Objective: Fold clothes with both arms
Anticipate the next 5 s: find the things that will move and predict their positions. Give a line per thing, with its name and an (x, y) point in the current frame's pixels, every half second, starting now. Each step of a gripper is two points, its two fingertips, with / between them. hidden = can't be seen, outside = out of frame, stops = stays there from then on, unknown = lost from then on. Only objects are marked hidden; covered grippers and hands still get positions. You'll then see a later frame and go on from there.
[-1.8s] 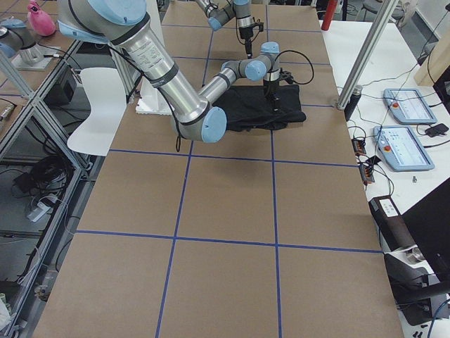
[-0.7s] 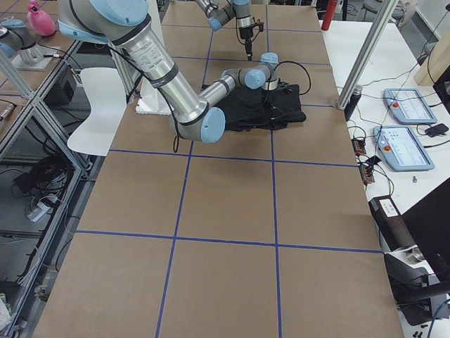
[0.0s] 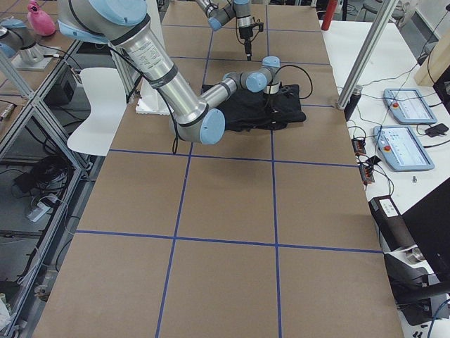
robot's left gripper: (250, 57)/(249, 61) (250, 57)/(249, 61) (251, 58)/(250, 61) (251, 56)/(251, 59) (253, 54)/(252, 57) (254, 53)/(252, 55) (253, 51)/(252, 53) stops
robot's right gripper: (267, 120)/(272, 126) (270, 128)/(275, 135) (276, 129)/(281, 138) (272, 119)/(277, 128) (265, 115)/(269, 124) (256, 109)/(259, 118) (245, 110)/(248, 118) (234, 114)/(237, 123) (222, 116)/(226, 124) (218, 117)/(222, 126) (220, 123)/(224, 130)

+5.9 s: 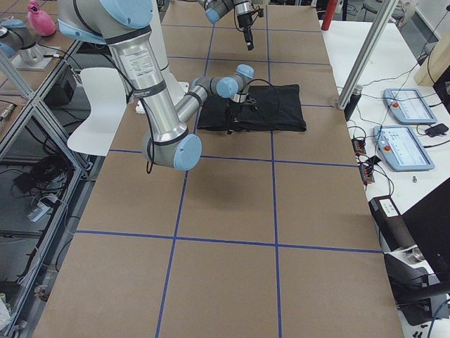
robot's right gripper: (226, 126)/(229, 134) (226, 131)/(229, 139) (228, 122)/(231, 130) (226, 118)/(230, 126) (226, 122)/(230, 130) (229, 123)/(233, 131) (233, 125)/(236, 133) (234, 127)/(237, 135) (238, 117)/(242, 126) (244, 115)/(248, 123) (249, 119)/(253, 128)

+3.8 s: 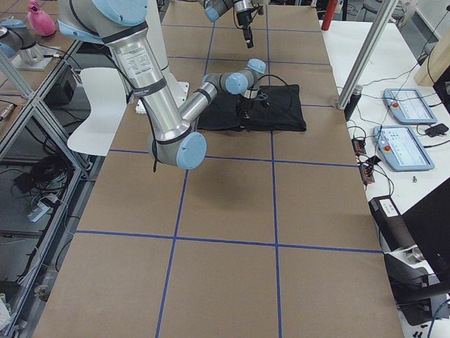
robot's right gripper: (236, 122)/(240, 130) (242, 115)/(245, 123) (247, 118)/(251, 126) (252, 123)/(256, 131) (255, 129)/(259, 138) (258, 126)/(262, 135) (261, 116)/(265, 125) (264, 120)/(268, 128) (266, 122)/(270, 131) (269, 128)/(274, 136) (270, 130)/(274, 138)

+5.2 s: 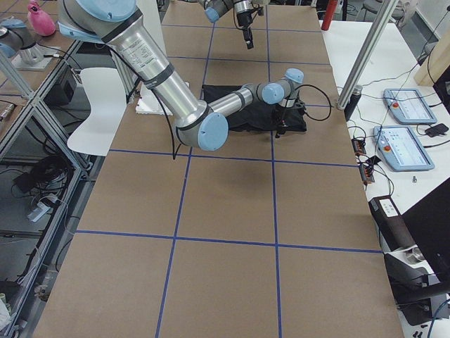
robot's left gripper: (252, 49)/(250, 50) (252, 49)/(250, 50) (252, 49)/(250, 50) (252, 49)/(250, 51) (252, 50)/(250, 51) (252, 50)/(250, 51) (252, 50)/(250, 51) (243, 56)/(243, 56) (224, 69)/(225, 69) (211, 76)/(212, 77) (207, 82)/(209, 85)
robot's right gripper: (272, 128)/(277, 137) (278, 121)/(282, 130) (285, 123)/(290, 132) (289, 123)/(294, 131) (288, 126)/(293, 135) (288, 128)/(293, 136) (285, 119)/(289, 130) (272, 113)/(273, 126) (257, 112)/(258, 128) (249, 109)/(250, 125) (248, 109)/(248, 125)

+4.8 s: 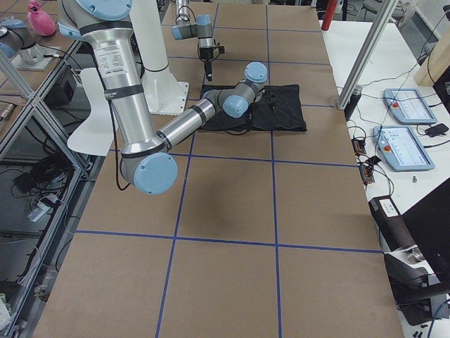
robot's left gripper: (209, 80)/(210, 82) (205, 84)/(206, 87) (202, 87)/(202, 89) (200, 89)/(201, 91) (203, 89)/(203, 90) (205, 88)/(206, 90) (205, 89)/(205, 89) (207, 86)/(207, 86) (206, 82)/(207, 82) stops
robot's right gripper: (248, 109)/(248, 125) (248, 109)/(248, 125) (247, 109)/(248, 125) (247, 109)/(247, 126) (247, 110)/(247, 126) (247, 110)/(247, 127) (247, 111)/(247, 127) (241, 109)/(240, 125) (229, 105)/(225, 120) (218, 106)/(213, 119) (216, 114)/(210, 127)

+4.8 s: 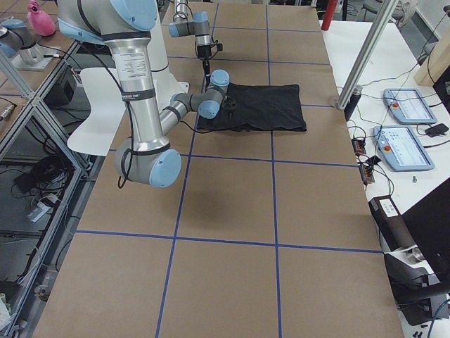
robot's right gripper: (217, 111)/(211, 124) (215, 116)/(208, 129) (209, 117)/(203, 129) (207, 117)/(200, 128) (206, 119)/(201, 129) (206, 121)/(201, 130) (207, 123)/(203, 129) (207, 123)/(204, 127) (206, 124)/(206, 124) (205, 117)/(204, 117) (195, 107)/(195, 108)

